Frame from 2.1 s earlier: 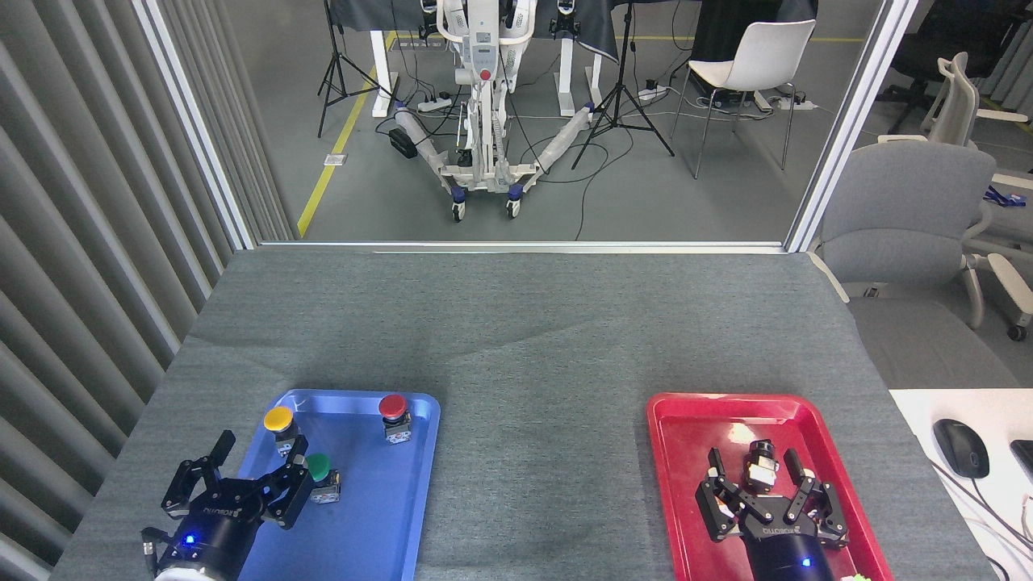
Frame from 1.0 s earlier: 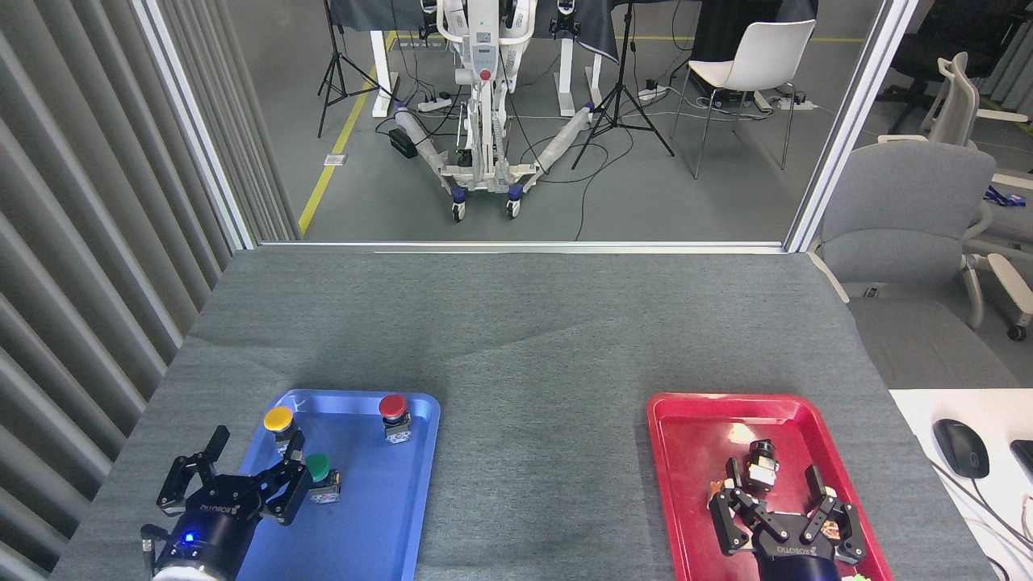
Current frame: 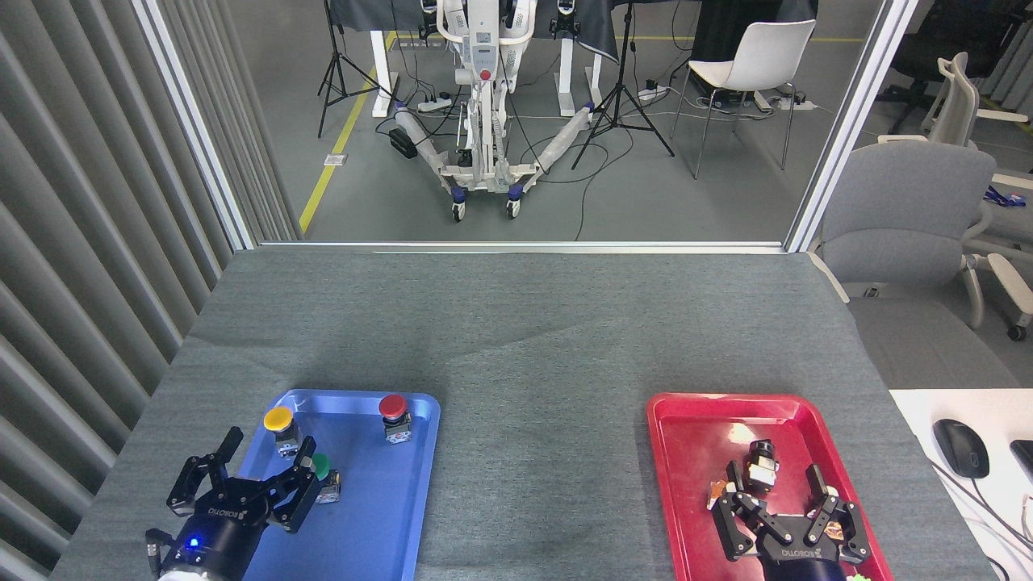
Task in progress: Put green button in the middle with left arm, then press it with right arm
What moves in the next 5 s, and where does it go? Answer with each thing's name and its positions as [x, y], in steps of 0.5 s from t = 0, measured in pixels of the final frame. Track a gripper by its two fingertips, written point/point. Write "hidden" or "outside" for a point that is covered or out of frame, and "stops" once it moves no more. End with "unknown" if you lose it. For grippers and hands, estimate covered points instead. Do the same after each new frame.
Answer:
green push button: [320, 478] [320, 478] [320, 478] [320, 478] [320, 478] [320, 477] [353, 469] [448, 460] [547, 462] [552, 472] [563, 485]
robot's left gripper: [239, 425]/[306, 432] [239, 423]/[301, 428] [259, 455]/[321, 460] [288, 490]/[348, 495] [296, 480]/[351, 484] [307, 465]/[350, 468] [336, 463]/[336, 463] [458, 445]/[458, 445] [557, 440]/[557, 440] [542, 448]/[569, 470] [534, 455]/[583, 495]

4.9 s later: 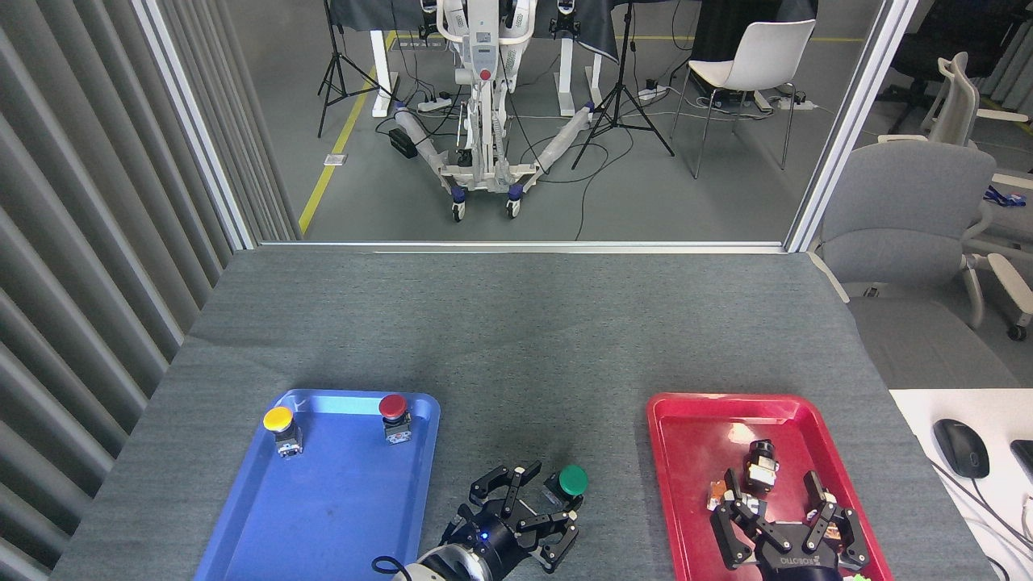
robot's left gripper: [534, 457]/[583, 495] [469, 447]/[521, 486] [271, 443]/[338, 460] [213, 451]/[283, 455] [212, 460]/[281, 463] [199, 459]/[268, 458] [184, 454]/[252, 450] stops
robot's right gripper: [805, 474]/[732, 473] [808, 473]/[734, 472] [808, 474]/[735, 473] [809, 473]/[735, 473] [809, 474]/[735, 473] [811, 474]/[737, 472] [813, 473]/[739, 471] [708, 455]/[708, 455] [582, 435]/[582, 435] [561, 454]/[561, 454] [564, 459]/[560, 460]

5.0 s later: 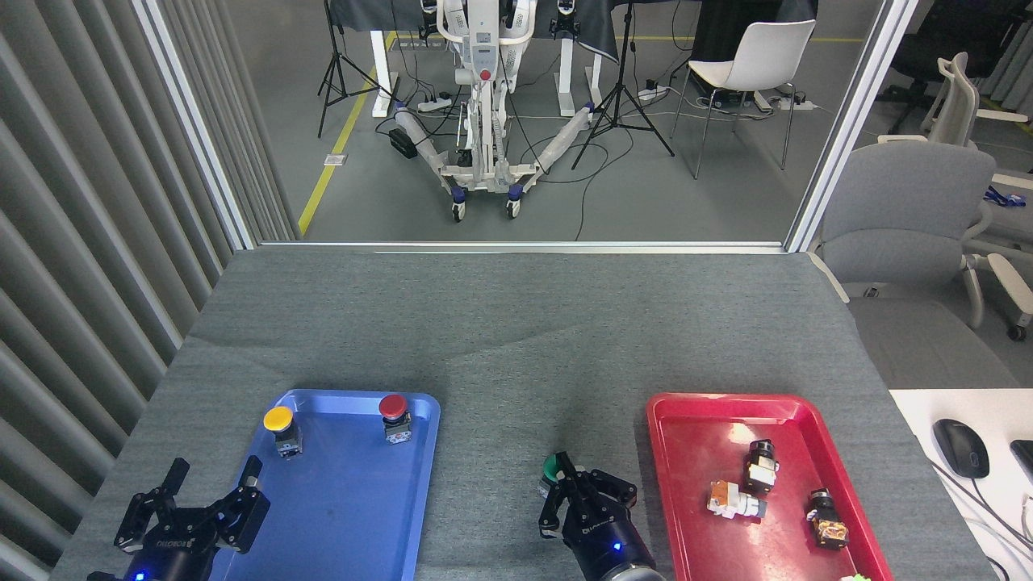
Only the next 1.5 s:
robot's left gripper: [183, 455]/[251, 452] [183, 455]/[250, 451] [189, 456]/[255, 454] [221, 455]/[284, 461]
robot's right gripper: [564, 460]/[561, 460] [634, 425]/[568, 435] [753, 454]/[682, 455] [794, 487]/[721, 485]

